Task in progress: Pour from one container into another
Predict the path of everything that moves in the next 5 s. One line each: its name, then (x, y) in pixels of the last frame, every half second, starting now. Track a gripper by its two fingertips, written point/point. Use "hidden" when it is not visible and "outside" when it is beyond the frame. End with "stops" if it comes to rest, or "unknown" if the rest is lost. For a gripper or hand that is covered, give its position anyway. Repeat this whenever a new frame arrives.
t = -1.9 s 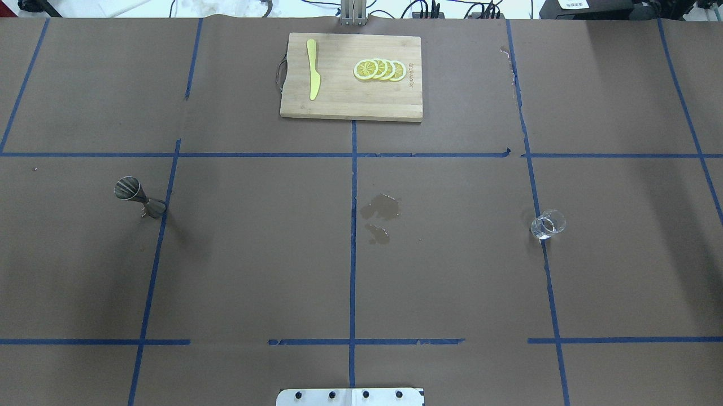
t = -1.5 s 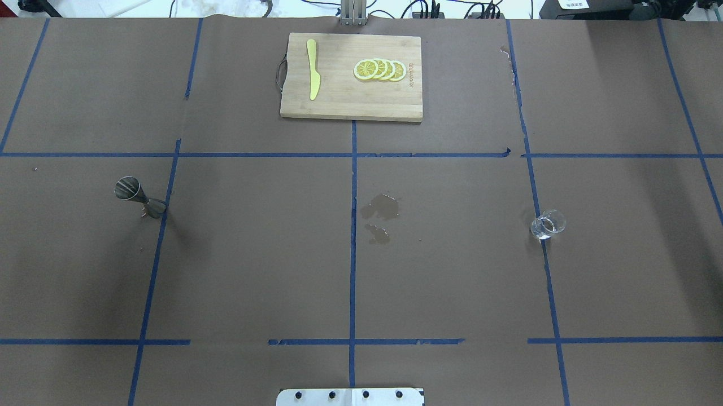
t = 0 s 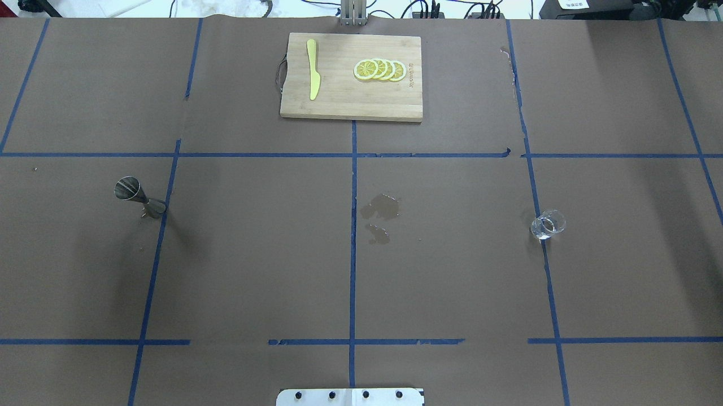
robot's left gripper: outside (7, 142)/(45, 150) (49, 183)/(90, 186) (75, 204)/(119, 207) (81, 215)/(127, 217) (103, 216)/(147, 218) (112, 206)/(155, 207) (119, 203)/(161, 203) (126, 204)/(165, 204) stops

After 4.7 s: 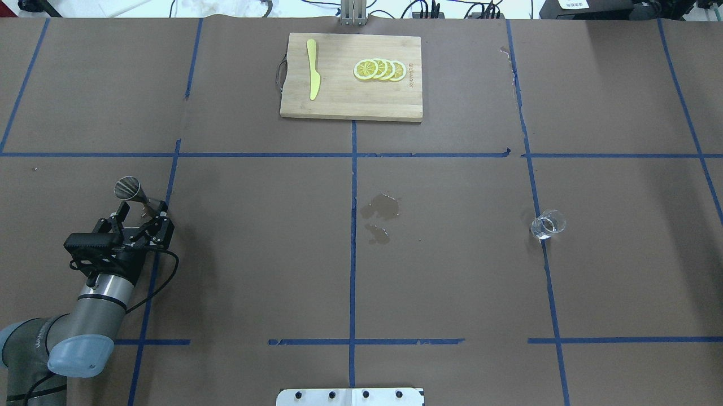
metal jigger: (140, 197) (140, 197) (140, 197) (140, 197) (140, 197) (138, 197) (137, 192) (139, 186) (158, 182) (183, 178) (210, 180)
robot's left gripper: (128, 204)/(165, 204) (132, 203)/(164, 203) (130, 203)/(165, 203) (127, 200)/(162, 200) (129, 199)/(161, 199) (139, 196)/(153, 196) (142, 192)/(151, 193) (143, 182)/(153, 183) (164, 181)/(173, 183) (190, 177)/(200, 180) (216, 180)/(226, 183)
robot's right gripper: outside outside outside outside outside outside outside outside outside outside (718, 147)/outside

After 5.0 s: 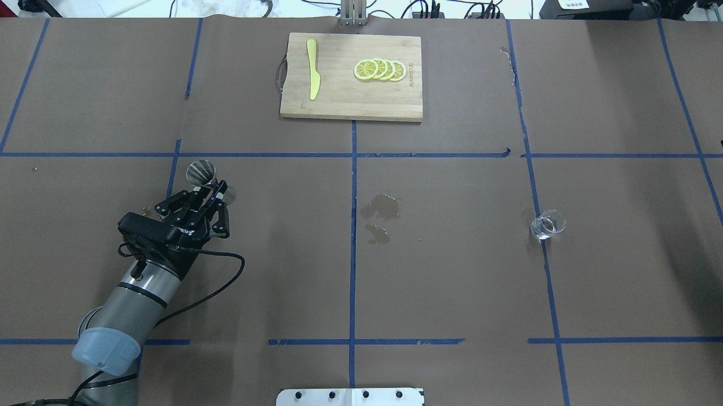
metal jigger: (209, 180) (224, 179) (229, 178) stops
robot's left gripper: (215, 180)/(225, 183) (229, 177)/(239, 181) (234, 176)/(244, 179) stops
robot's right gripper: outside (659, 162)/(695, 155) (618, 181)/(652, 179) (578, 206)/(615, 203) (551, 232)/(595, 226) (538, 235)/(581, 231) (537, 235)/(579, 233) (530, 237)/(570, 236) (528, 236)/(567, 235) (525, 226)/(565, 226) (527, 221)/(565, 221)

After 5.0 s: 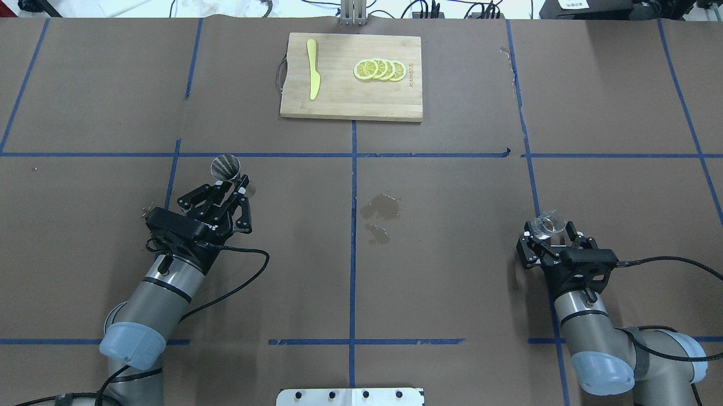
metal jigger: (233, 176) (233, 176) (233, 175) (233, 175) (244, 176) (264, 175) (304, 180) (330, 187) (342, 196) (358, 198) (362, 200)
clear glass cup: (548, 224) (548, 224) (548, 224) (540, 215) (518, 202) (486, 188) (433, 187) (401, 188) (386, 181) (380, 176) (379, 175)
robot's left gripper: (237, 174)/(247, 177) (237, 174)/(247, 177) (237, 173)/(247, 176) (237, 173)/(247, 176) (244, 173)/(254, 176) (269, 175)/(279, 179) (306, 181)/(315, 187) (332, 190)/(340, 197) (346, 199)/(353, 207) (360, 200)/(367, 208) (363, 201)/(370, 209)
robot's right gripper: (527, 221)/(565, 222) (526, 219)/(563, 220) (529, 217)/(559, 218) (525, 208)/(548, 208) (512, 194)/(535, 194) (470, 182)/(495, 179) (415, 182)/(441, 177) (382, 183)/(411, 177) (367, 179)/(397, 169) (365, 175)/(394, 165) (366, 173)/(395, 162)

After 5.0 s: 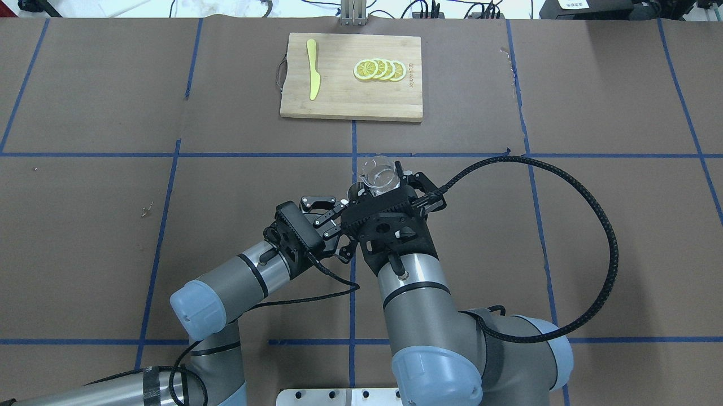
robot's right gripper: (366, 174)/(395, 162) (366, 173)/(393, 160) (372, 171)/(398, 157) (378, 172)/(402, 156) (379, 172)/(402, 155) (381, 172)/(402, 154) (384, 172)/(403, 153) (389, 172)/(407, 151) stops

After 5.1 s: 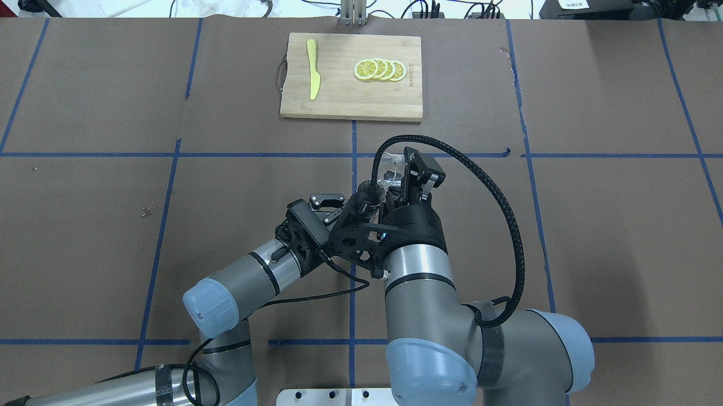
metal jigger: (371, 197) (372, 197) (372, 197) (373, 197) (375, 197) (375, 197) (376, 196) (376, 195) (371, 187) (352, 172) (313, 158)
clear glass cup: (393, 171) (393, 171) (394, 170) (394, 169) (393, 168) (393, 168) (393, 167) (394, 165) (398, 159) (416, 156) (459, 151)
robot's left gripper: (371, 199)/(378, 207) (372, 200)/(379, 208) (373, 200)/(379, 208) (374, 199)/(381, 208) (376, 199)/(382, 207) (376, 199)/(383, 207) (377, 199)/(384, 207) (377, 198)/(384, 206) (374, 191)/(381, 199) (358, 171)/(366, 178) (311, 157)/(319, 165)
robot's right gripper: (394, 170)/(409, 147) (395, 170)/(410, 147) (396, 169)/(410, 146) (396, 169)/(410, 146) (396, 168)/(409, 144) (398, 167)/(410, 144) (396, 166)/(409, 143) (393, 166)/(410, 143) (391, 160)/(416, 142) (399, 156)/(429, 144) (448, 152)/(478, 143)

